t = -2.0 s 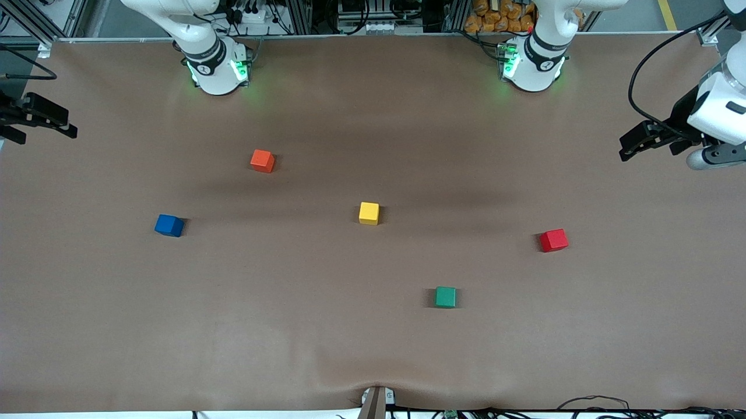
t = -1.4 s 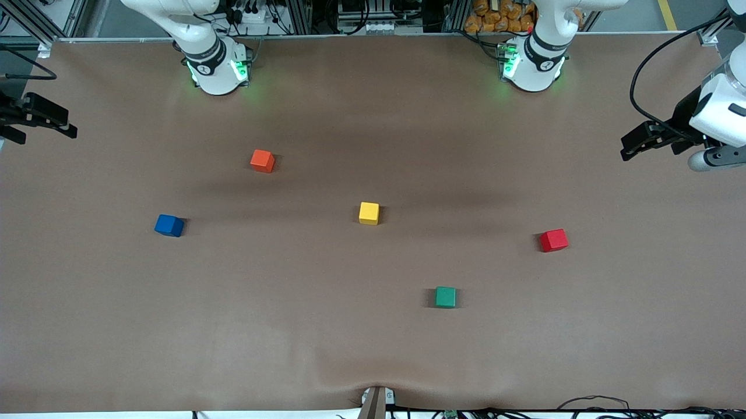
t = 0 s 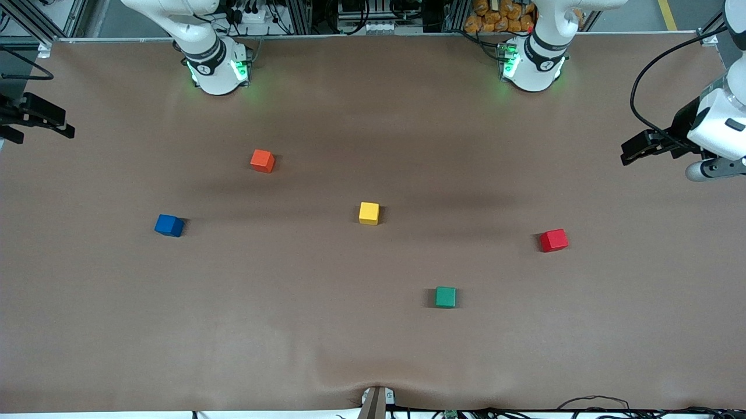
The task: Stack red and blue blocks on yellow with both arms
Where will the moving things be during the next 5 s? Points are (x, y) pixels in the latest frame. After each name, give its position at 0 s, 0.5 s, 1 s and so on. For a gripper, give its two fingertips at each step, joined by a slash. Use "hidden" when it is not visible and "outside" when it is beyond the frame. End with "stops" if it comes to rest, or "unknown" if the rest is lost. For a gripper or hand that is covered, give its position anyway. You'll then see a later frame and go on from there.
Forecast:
robot's left gripper: (627, 163)/(673, 155) (619, 176)/(663, 169) (612, 191)/(654, 184) (588, 213)/(626, 207) (576, 226)/(612, 221) (565, 232)/(599, 227) (554, 235)/(587, 230) (549, 238)/(580, 234) (547, 241)/(576, 237) (549, 242)/(567, 239) (549, 243)/(567, 241)

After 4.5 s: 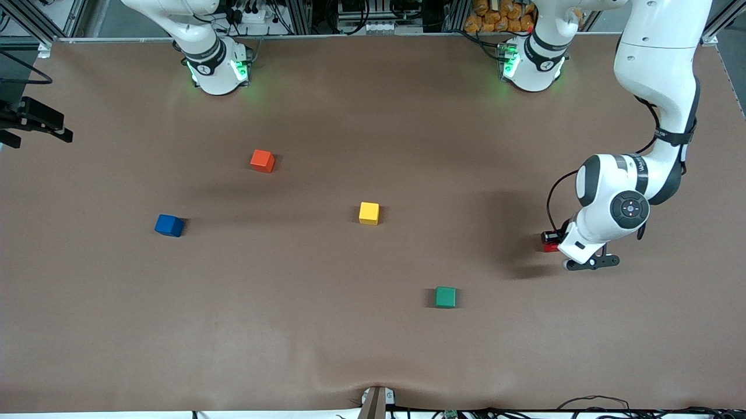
red block: (554, 240) (554, 239) (555, 239) (526, 230) (500, 224) (462, 214) (422, 208) (389, 206) (376, 204) stops
robot's left gripper: (549, 242)/(567, 239) (549, 244)/(567, 241) (551, 241)/(570, 239) (520, 228)/(541, 229) (495, 222)/(516, 225) (458, 215)/(479, 220) (410, 210)/(430, 214) (375, 205)/(395, 208) (369, 204)/(388, 207) stops

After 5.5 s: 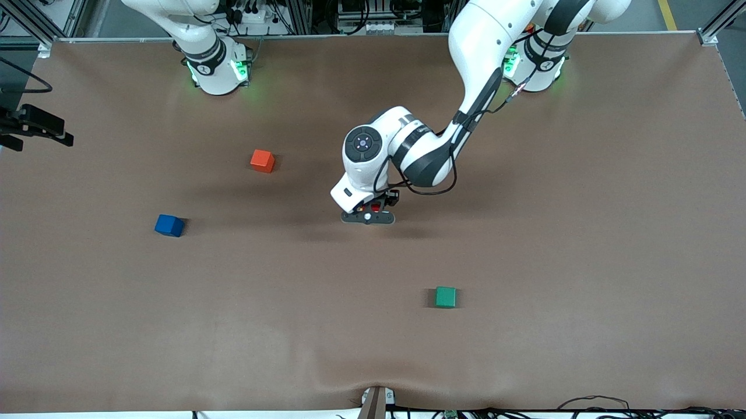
robot's left gripper: (363, 206)/(382, 207) (362, 205)/(380, 206) (361, 207)/(380, 207) (361, 207)/(379, 207) (353, 204)/(384, 205) (354, 203)/(385, 204) (354, 202)/(386, 204) (354, 200)/(386, 201) (355, 199)/(388, 200) (369, 197)/(405, 196) (394, 200)/(432, 196)
robot's right gripper: (24, 146)/(71, 142) (36, 159)/(81, 155) (54, 175)/(94, 172) (67, 193)/(106, 190) (88, 212)/(124, 210) (109, 222)/(142, 220) (119, 224)/(150, 223) (135, 225)/(165, 224) (147, 224)/(175, 224) (152, 223)/(177, 224) (158, 223)/(174, 224)

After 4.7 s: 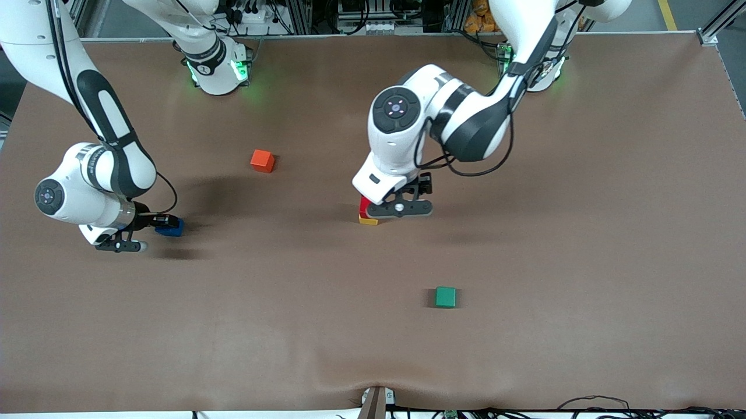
blue block: (169, 226) (168, 222) (166, 219) (159, 215) (147, 202) (164, 191) (197, 188) (260, 207) (291, 213) (325, 216) (348, 209)
robot's left gripper: (378, 199)/(415, 197) (408, 199)/(447, 194) (436, 193)/(478, 187) (469, 193)/(512, 188) (504, 184)/(548, 181) (547, 176)/(594, 176) (591, 168)/(640, 171) (616, 168)/(666, 170) (632, 163)/(685, 164) (638, 160)/(690, 160) (644, 146)/(698, 146)
robot's right gripper: (158, 224)/(175, 224) (161, 219)/(177, 220) (155, 219)/(171, 219) (149, 215)/(166, 213) (134, 201)/(154, 198) (137, 191)/(159, 187) (187, 185)/(210, 183) (248, 203)/(271, 203) (280, 207)/(303, 209) (318, 210)/(339, 214) (337, 201)/(357, 206)

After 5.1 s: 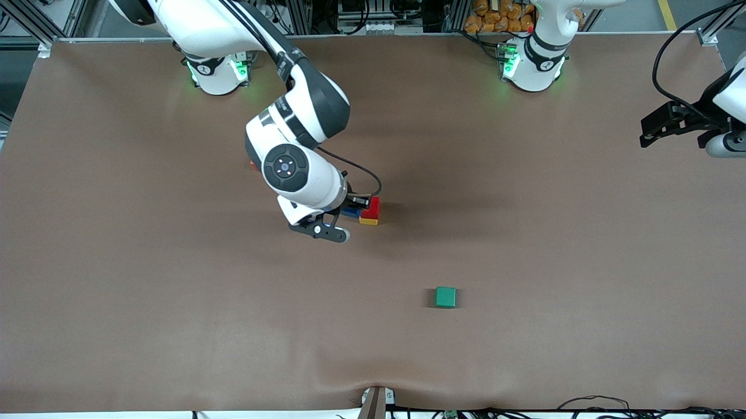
blue block: (353, 207) (368, 203) stops
robot's right gripper: (341, 200)/(361, 205) (358, 197)/(378, 200) (358, 197)/(378, 199) (361, 197)/(380, 199) (360, 198)/(379, 201) (358, 199)/(377, 202) (358, 200)/(377, 202) (358, 200)/(377, 202) (358, 200)/(377, 202) (357, 199)/(378, 202) (350, 198)/(383, 203)

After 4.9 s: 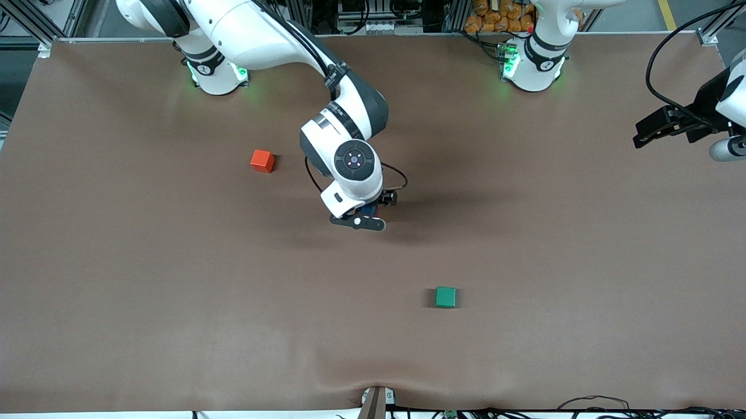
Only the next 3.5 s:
robot's right gripper: (351, 198)/(383, 202) (337, 198)/(370, 205) (309, 200)/(344, 209) (258, 200)/(295, 213) (195, 192)/(232, 207) (114, 181)/(151, 197) (45, 157)/(92, 166) (49, 133)/(95, 141)

